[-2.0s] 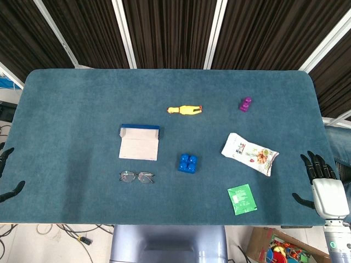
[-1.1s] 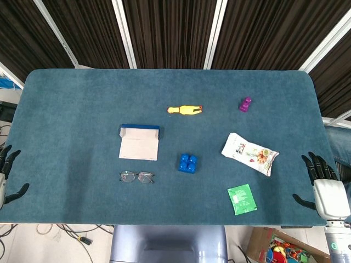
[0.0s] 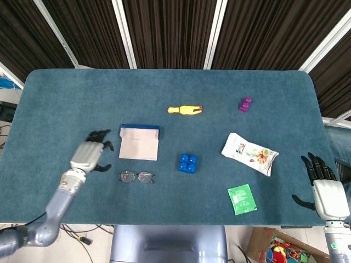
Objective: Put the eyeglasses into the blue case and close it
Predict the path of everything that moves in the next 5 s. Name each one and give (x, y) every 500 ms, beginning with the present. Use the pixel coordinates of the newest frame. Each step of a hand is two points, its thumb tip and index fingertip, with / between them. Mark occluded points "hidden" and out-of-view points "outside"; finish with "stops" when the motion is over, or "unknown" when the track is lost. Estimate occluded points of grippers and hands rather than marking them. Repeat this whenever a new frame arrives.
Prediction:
thin-framed eyeglasses: (137, 177) (137, 177) (137, 177) (136, 176) (135, 176) (133, 175) (131, 171) (129, 153) (133, 139) (139, 137) (136, 136)
left robot hand: (111, 165)/(113, 150) (128, 175)/(132, 163) (134, 176)/(136, 169) (135, 175)/(137, 171) (134, 175)/(135, 171) (132, 174)/(133, 170) (130, 170)/(132, 167) (131, 155)/(132, 151) (132, 140)/(134, 136) (138, 138)/(139, 135) (135, 137)/(137, 133)

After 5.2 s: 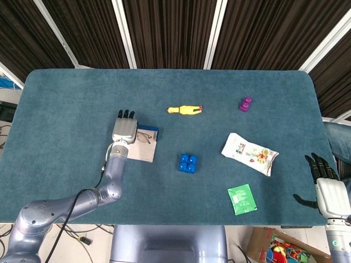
left robot hand: (134, 137)/(135, 133) (135, 139)/(136, 134) (137, 138)/(138, 134) (137, 139)/(137, 133) (137, 139)/(138, 128) (134, 144)/(136, 125) (130, 156)/(132, 132) (134, 159)/(137, 136) (134, 158)/(138, 136) (135, 157)/(139, 135) (137, 154)/(140, 132)

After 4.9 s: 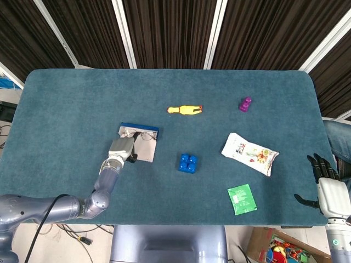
left robot hand: (137, 155)/(140, 133) (137, 153)/(139, 131) (138, 151)/(141, 130) (138, 152)/(141, 130) (135, 156)/(140, 134) (129, 161)/(135, 138) (129, 162)/(135, 140) (132, 163)/(140, 142) (134, 161)/(141, 141) (134, 159)/(141, 140) (134, 152)/(141, 135)

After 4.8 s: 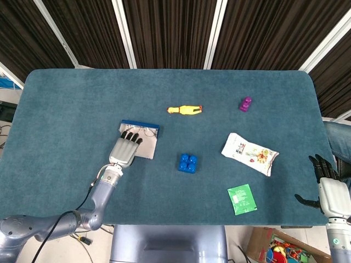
thin-framed eyeglasses: (142, 130) (143, 125) (144, 124) (144, 124) (142, 126) (139, 135) (138, 142) (141, 143) (143, 143) hidden hidden
blue folding glasses case: (138, 139) (139, 130) (140, 127) (140, 127) (139, 129) (136, 136) (136, 141) (139, 142) (141, 141) stops
left robot hand: (134, 157)/(141, 139) (134, 144)/(140, 128) (131, 137)/(133, 123) (130, 137)/(132, 124) (128, 138)/(130, 127) (123, 145)/(125, 133) (123, 147)/(125, 135) (127, 144)/(129, 133) (131, 140)/(133, 129) (132, 137)/(134, 125) (133, 137)/(138, 121)

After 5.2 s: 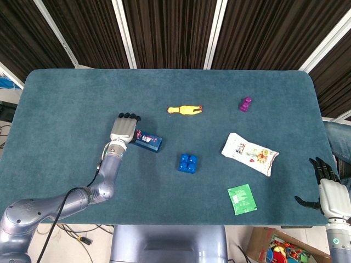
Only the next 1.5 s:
left robot hand: (134, 138)/(140, 119) (129, 135)/(134, 111) (104, 142)/(107, 115) (78, 156)/(80, 128)

